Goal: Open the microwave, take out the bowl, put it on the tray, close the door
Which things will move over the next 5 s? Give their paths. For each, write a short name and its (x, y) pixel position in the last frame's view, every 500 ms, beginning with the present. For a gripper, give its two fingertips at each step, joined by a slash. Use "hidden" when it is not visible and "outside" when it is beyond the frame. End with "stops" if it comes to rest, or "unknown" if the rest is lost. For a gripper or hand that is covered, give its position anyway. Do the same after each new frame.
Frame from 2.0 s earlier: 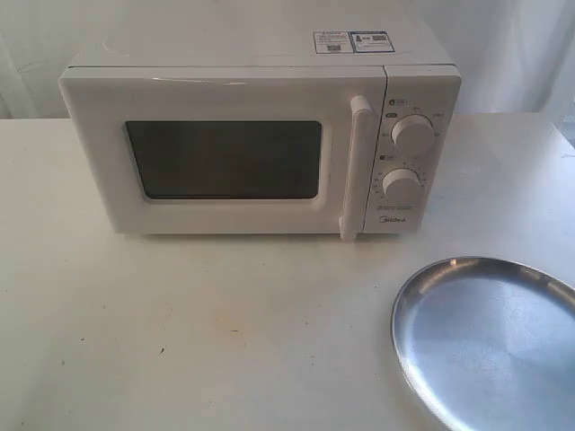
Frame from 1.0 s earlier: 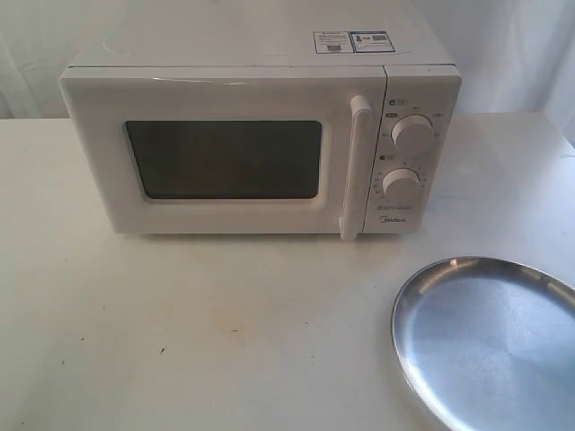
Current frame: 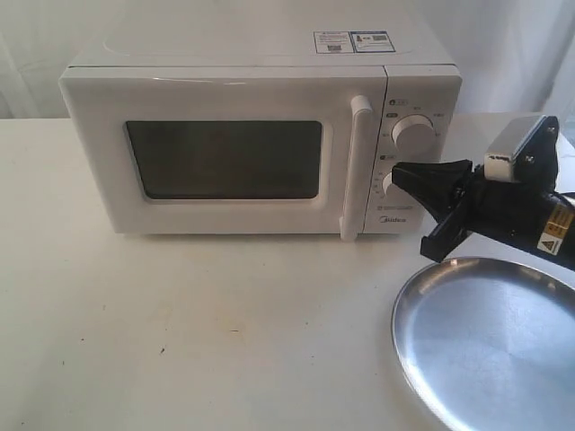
white microwave door: (225, 151) (225, 151) (225, 151) (225, 151) (225, 151) (222, 161) (216, 187) (210, 207) (201, 216) (174, 237) (148, 251)
robot's right gripper: (403, 164)/(403, 164) (377, 194)/(401, 166) (362, 182)/(388, 158) (344, 194)/(363, 172) (346, 180)/(356, 168) (329, 219)/(333, 206) (354, 271)/(356, 267) (402, 176)/(402, 176) (341, 257)/(341, 257) (350, 216)/(350, 216) (209, 273)/(209, 273)

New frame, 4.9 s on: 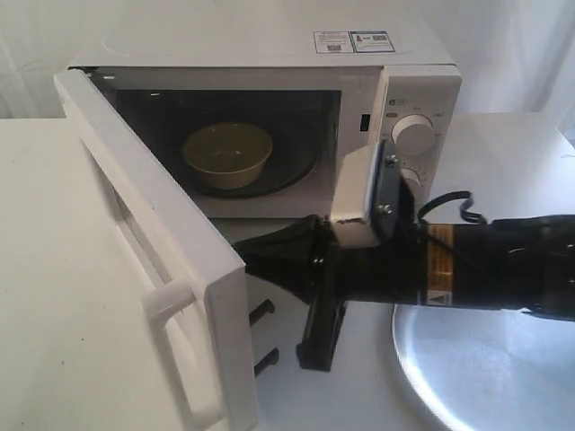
white microwave door: (156, 249) (115, 261) (104, 262) stops
cream bowl: (227, 155) (227, 155) (227, 153) (227, 148) (227, 145) (226, 144) (225, 143) (239, 141) (362, 219) (504, 337) (500, 340)
robot's right gripper: (236, 252)/(236, 252) (170, 302)/(170, 301) (207, 204)/(221, 172) (211, 197)/(224, 159) (211, 172)/(224, 136) (209, 183)/(215, 148) (210, 183)/(216, 150) (220, 172)/(221, 169) (351, 281)/(354, 278) (466, 393)/(470, 391) (467, 388)/(470, 385)

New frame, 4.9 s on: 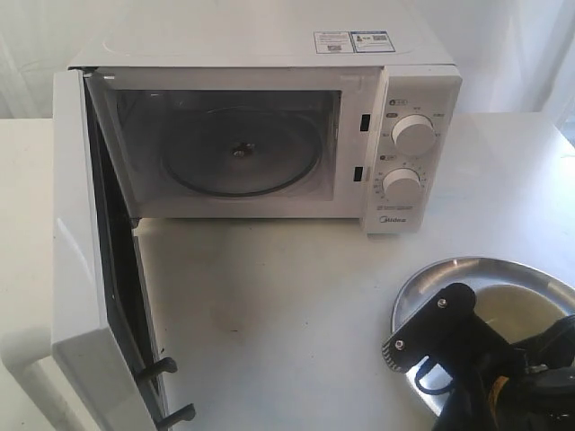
white microwave door: (100, 263) (100, 263) (100, 263) (100, 263) (100, 263) (98, 263) (145, 219) (225, 151) stops
cream bowl: (504, 339) (485, 345) stops
robot's right gripper: (471, 389)/(474, 386) (460, 394)/(478, 379) (390, 325)/(423, 302) (293, 232)/(294, 230) (111, 168)/(111, 168) outside (105, 201)/(105, 201) (352, 135)/(352, 135) (301, 143)/(301, 143) outside outside

